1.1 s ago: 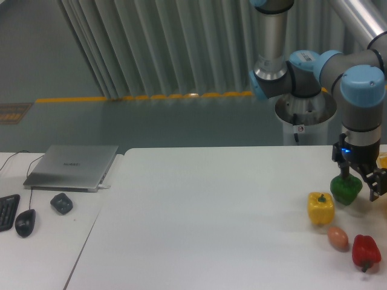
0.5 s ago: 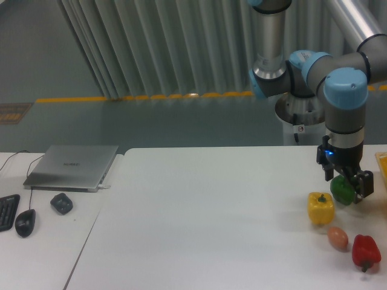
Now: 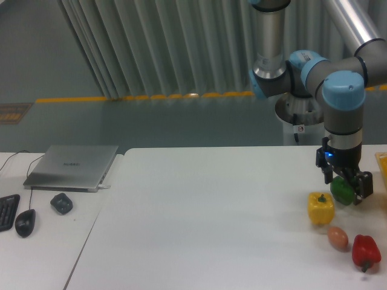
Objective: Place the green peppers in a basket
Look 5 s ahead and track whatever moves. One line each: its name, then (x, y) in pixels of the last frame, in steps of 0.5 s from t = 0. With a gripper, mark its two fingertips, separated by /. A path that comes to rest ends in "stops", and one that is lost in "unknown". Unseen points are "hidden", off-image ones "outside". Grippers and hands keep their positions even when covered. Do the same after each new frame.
green bell pepper: (345, 190) (345, 190) (344, 190) (343, 190) (343, 190) (343, 190) (342, 189) (346, 183) (371, 174) hidden hidden
gripper: (356, 202)/(330, 183) (360, 200)/(331, 183) (354, 196)/(328, 177) (354, 192)/(328, 173) (358, 192)/(331, 174) (356, 195)/(329, 175) (354, 194)/(332, 178) (350, 187)/(337, 178) (372, 176)/(359, 167) outside outside

